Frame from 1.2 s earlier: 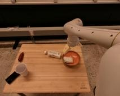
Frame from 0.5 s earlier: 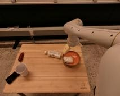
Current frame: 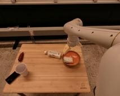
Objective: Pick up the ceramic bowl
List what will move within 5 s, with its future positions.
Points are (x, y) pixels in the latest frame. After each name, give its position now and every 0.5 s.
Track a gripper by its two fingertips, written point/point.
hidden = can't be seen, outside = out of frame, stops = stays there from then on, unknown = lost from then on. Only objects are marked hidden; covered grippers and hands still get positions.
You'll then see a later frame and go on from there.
orange ceramic bowl: (71, 58) (71, 58) (71, 58) (71, 58) (71, 58) (71, 58) (71, 59) (72, 59) (72, 62) (71, 62) (71, 62)
white rectangular block: (68, 60) (68, 60) (68, 60) (68, 60) (68, 60) (68, 60) (68, 60) (69, 61) (70, 64) stops
robot's right gripper: (65, 53)/(78, 46) (65, 53)/(79, 46) (67, 56)/(80, 50) (72, 59)/(85, 54) (74, 61)/(88, 56) (74, 62)/(88, 58) (74, 63)/(87, 60) (76, 64)/(84, 62) (78, 62)/(80, 62) (78, 59)/(79, 59) (77, 57)/(78, 57)

